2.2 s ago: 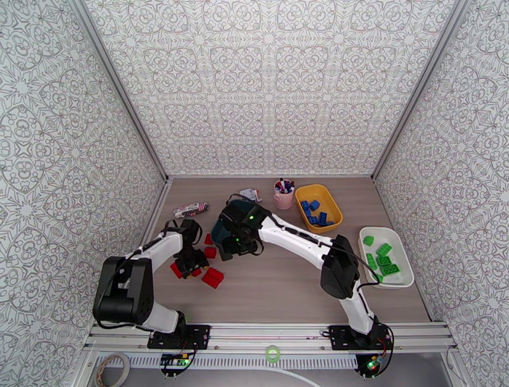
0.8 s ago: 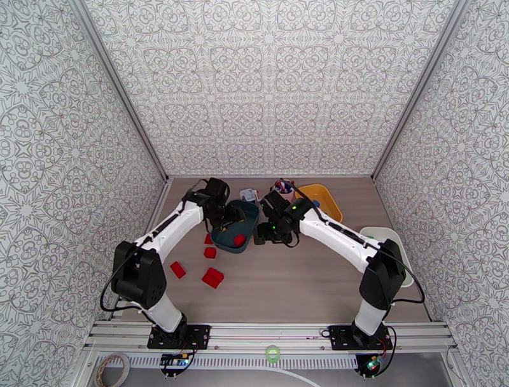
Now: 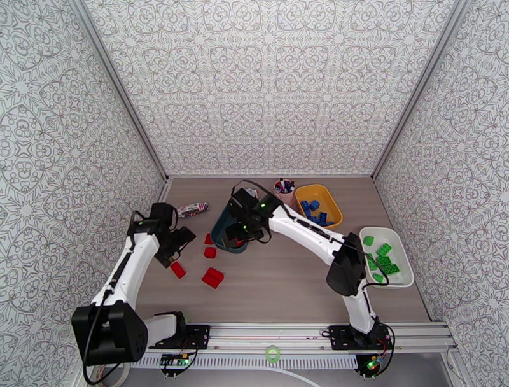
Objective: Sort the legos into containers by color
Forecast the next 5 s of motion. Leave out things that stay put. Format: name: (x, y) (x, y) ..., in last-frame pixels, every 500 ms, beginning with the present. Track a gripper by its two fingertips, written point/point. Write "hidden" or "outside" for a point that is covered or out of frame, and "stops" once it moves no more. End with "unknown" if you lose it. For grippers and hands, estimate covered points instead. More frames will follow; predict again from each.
long red lego brick: (177, 270) (177, 270) (177, 270) (179, 270) (182, 254) (213, 230) (232, 232) (224, 236) stops
left gripper: (171, 262)/(191, 241) (169, 276)/(187, 253) (171, 280)/(186, 261) (175, 277)/(185, 265) (179, 261)/(187, 250) (207, 234)/(217, 226) (216, 227)/(234, 220) (194, 232)/(217, 222) (185, 260)/(207, 246) (193, 273)/(216, 260) (198, 279)/(222, 268)
right gripper: (225, 242)/(246, 238) (223, 249)/(242, 243) (221, 252)/(240, 245) (222, 251)/(241, 245) (232, 238)/(252, 234) (245, 234)/(268, 234) (252, 236)/(275, 238) (246, 236)/(269, 238) (236, 242)/(259, 241) (237, 252)/(262, 253) (239, 259)/(262, 260)

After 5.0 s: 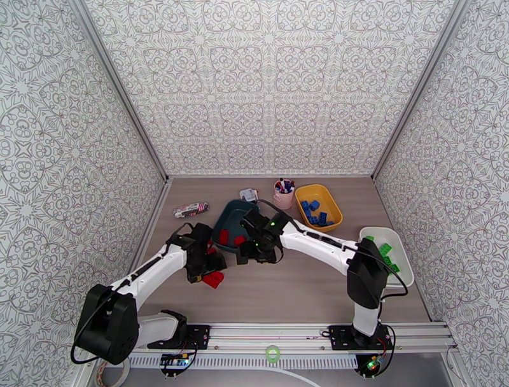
long red lego brick: (216, 275) (216, 275) (216, 275) (218, 273) (220, 270) (224, 271) (228, 261) (230, 243) (232, 232) stops
left gripper: (198, 279)/(222, 268) (201, 281)/(223, 271) (205, 279)/(225, 270) (210, 278)/(224, 270) (215, 275)/(227, 270) (219, 277)/(230, 273) (218, 265)/(232, 261) (215, 243)/(234, 238) (211, 241)/(233, 235) (206, 267)/(227, 260) (205, 282)/(222, 275)
right gripper: (239, 259)/(262, 260) (244, 259)/(267, 261) (245, 259)/(268, 261) (248, 260)/(271, 261) (250, 261)/(273, 263) (251, 258)/(274, 260) (252, 254)/(275, 256) (254, 249)/(277, 252) (251, 247)/(274, 249) (242, 248)/(265, 249) (238, 245)/(262, 245)

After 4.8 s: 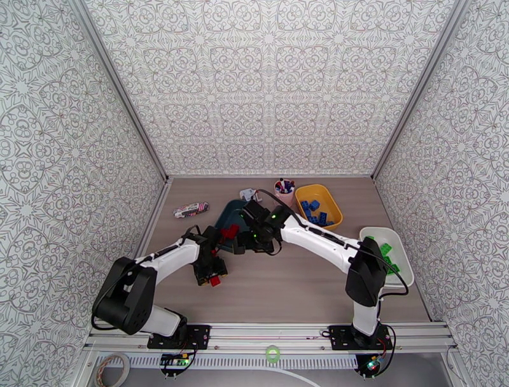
long red lego brick: (213, 277) (213, 276) (218, 249) (230, 230) (246, 225) (246, 225) hidden hidden hidden hidden (248, 221)
small red lego brick: (210, 252) (210, 252) (210, 252) (210, 252) (210, 252) (210, 252) hidden (208, 252) (208, 249) (216, 236) (225, 224)
left gripper: (204, 283)/(224, 275) (207, 280)/(220, 276) (212, 252)/(224, 246) (212, 231)/(228, 224) (201, 241)/(224, 232) (192, 265)/(214, 255) (196, 264)/(216, 255) (200, 254)/(214, 250) (200, 252)/(214, 247) (207, 238)/(221, 233) (213, 220)/(232, 215)
right gripper: (236, 248)/(260, 248) (241, 240)/(264, 240) (250, 229)/(272, 232) (255, 224)/(277, 228) (250, 224)/(272, 228) (240, 226)/(263, 229) (236, 229)/(259, 233) (237, 229)/(260, 234) (238, 230)/(261, 234) (243, 230)/(265, 234) (250, 229)/(272, 234)

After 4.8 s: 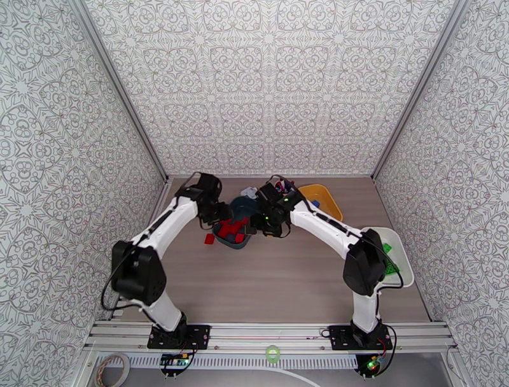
small red lego brick: (209, 239) (209, 239) (209, 239) (209, 239) (209, 239) (209, 239) (209, 239) (204, 243) (200, 223) (226, 213) (248, 226)
left gripper: (213, 223)/(230, 219) (214, 216)/(236, 209) (188, 237)/(205, 223) (197, 254)/(209, 232) (202, 253)/(206, 232) (205, 247)/(208, 226) (206, 247)/(209, 228) (203, 250)/(205, 234) (196, 230)/(204, 215) (210, 212)/(226, 200) (208, 207)/(234, 196)
right gripper: (247, 230)/(270, 235) (254, 228)/(275, 233) (249, 225)/(271, 229) (245, 219)/(268, 222) (247, 218)/(269, 221) (250, 215)/(272, 218) (253, 214)/(275, 217) (254, 216)/(276, 219) (254, 218)/(276, 222) (264, 224)/(285, 227) (281, 227)/(303, 231)

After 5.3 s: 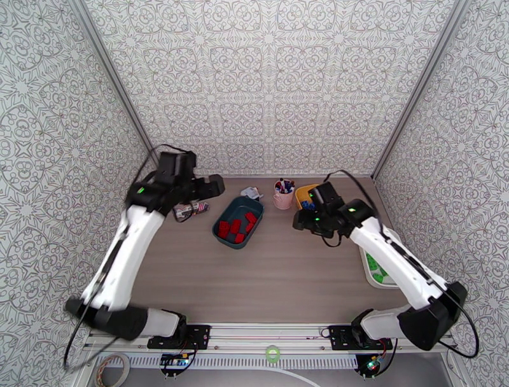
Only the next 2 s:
left gripper: (193, 197)/(220, 190) (181, 213)/(205, 207) (169, 230)/(190, 225) (167, 231)/(192, 226) (168, 227)/(197, 222)
right gripper: (296, 224)/(317, 229) (311, 225)/(338, 230) (326, 226)/(358, 231) (331, 225)/(363, 227) (331, 224)/(362, 224)

